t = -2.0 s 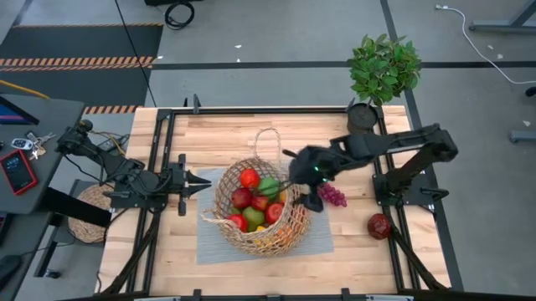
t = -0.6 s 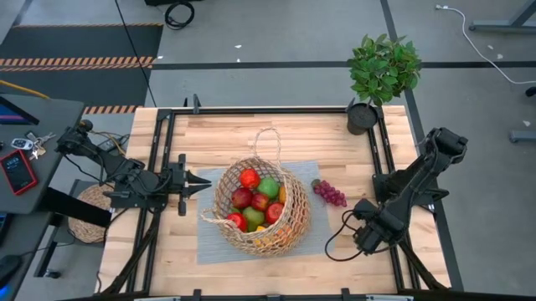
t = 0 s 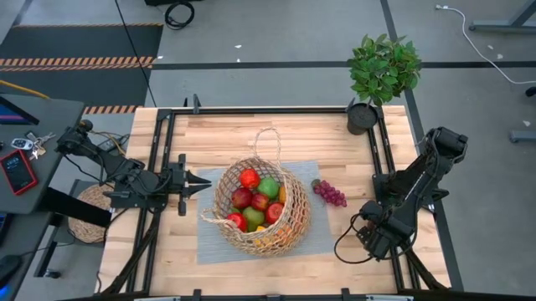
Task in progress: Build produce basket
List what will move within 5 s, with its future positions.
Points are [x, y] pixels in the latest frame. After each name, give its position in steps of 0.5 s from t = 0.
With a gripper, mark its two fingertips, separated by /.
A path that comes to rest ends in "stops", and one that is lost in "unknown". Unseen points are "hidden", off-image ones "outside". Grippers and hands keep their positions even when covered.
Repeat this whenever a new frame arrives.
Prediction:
large dark red fruit: hidden hidden [348, 216] [317, 218] [289, 219] [268, 189] [267, 192] [267, 201] [263, 190] [258, 178] [253, 177]
robot's right gripper: [369, 232]/[387, 220] [368, 231]/[383, 219] [343, 223]/[356, 209] [315, 223]/[323, 201] [293, 234]/[292, 206] [272, 206]/[272, 178] [272, 207]/[270, 180] [274, 216]/[269, 191] [266, 199]/[265, 174] [260, 181]/[263, 153] [256, 190]/[254, 164]

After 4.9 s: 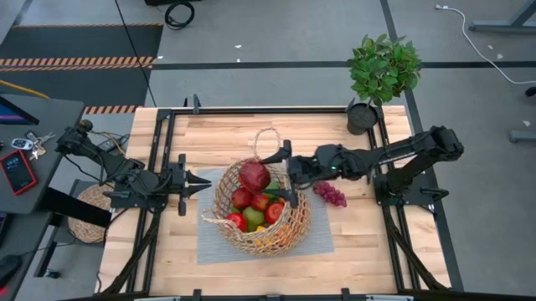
large dark red fruit: [255, 176] [248, 179] [241, 181] [246, 185] [246, 193] [245, 197] stops
robot's right gripper: [260, 190]/[258, 163] [242, 195]/[241, 171] [242, 193]/[243, 169] [247, 195]/[250, 173] [251, 206]/[251, 184] [251, 210]/[248, 187] [248, 212]/[244, 189] [249, 212]/[244, 189] [248, 211]/[245, 187] [248, 211]/[245, 188] [245, 204]/[246, 178]

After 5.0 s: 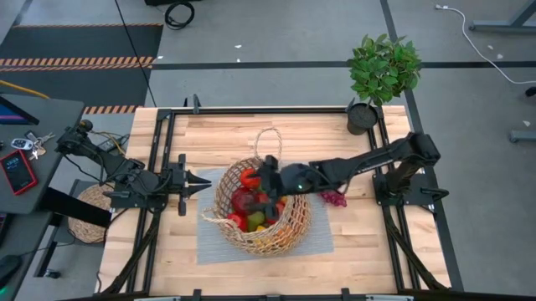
purple grape bunch: [329, 193] [329, 193] [329, 193] [329, 193] [329, 193] [329, 193] [329, 193] [330, 192] [329, 190] [327, 188] [322, 180]
robot's right gripper: [245, 204]/[246, 178] [265, 191]/[273, 165] [291, 184]/[301, 159] [313, 198]/[320, 172] [323, 218]/[325, 194] [315, 212]/[320, 190] [323, 197]/[331, 177] [326, 193]/[334, 176] [324, 191]/[331, 177] [324, 186]/[328, 178] [319, 180]/[323, 173]

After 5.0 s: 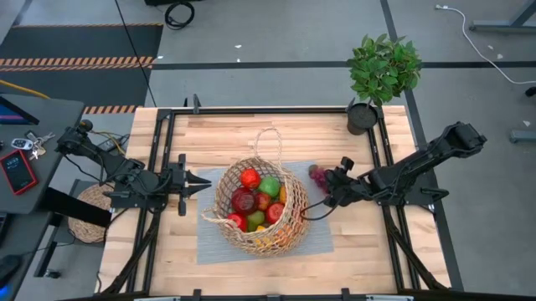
purple grape bunch: [322, 180] [322, 179] [323, 177] [323, 176] [323, 175] [322, 174] [321, 173] [319, 171] [315, 168] [311, 168] [286, 177]
robot's right gripper: [319, 180]/[323, 173] [322, 178]/[326, 169] [320, 184]/[328, 167] [318, 183]/[328, 166] [317, 176]/[326, 163] [319, 173]/[324, 164] [314, 168]/[317, 162] [312, 163]/[315, 159] [309, 158]/[311, 154] [314, 161]/[315, 156] [290, 172]/[290, 166]

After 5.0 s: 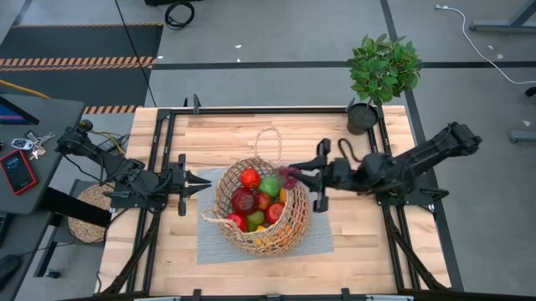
purple grape bunch: [286, 177] [263, 188] [254, 194] [245, 200] [248, 207] [253, 215] [258, 222] [261, 223] stops
robot's right gripper: [290, 172]/[290, 166] [265, 185]/[266, 179] [247, 194]/[248, 187] [240, 200]/[241, 194] [246, 217]/[246, 198] [262, 217]/[260, 193] [292, 212]/[289, 188] [325, 211]/[321, 189] [341, 207]/[334, 188] [339, 200]/[335, 191] [334, 206]/[330, 199]

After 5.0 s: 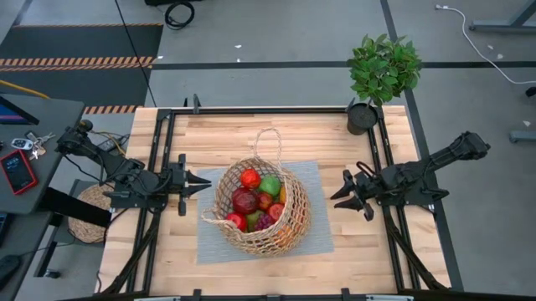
robot's left gripper: [211, 182]/[211, 185] [211, 183]/[212, 186] [204, 182]/[204, 184] [206, 166]/[206, 168] stops

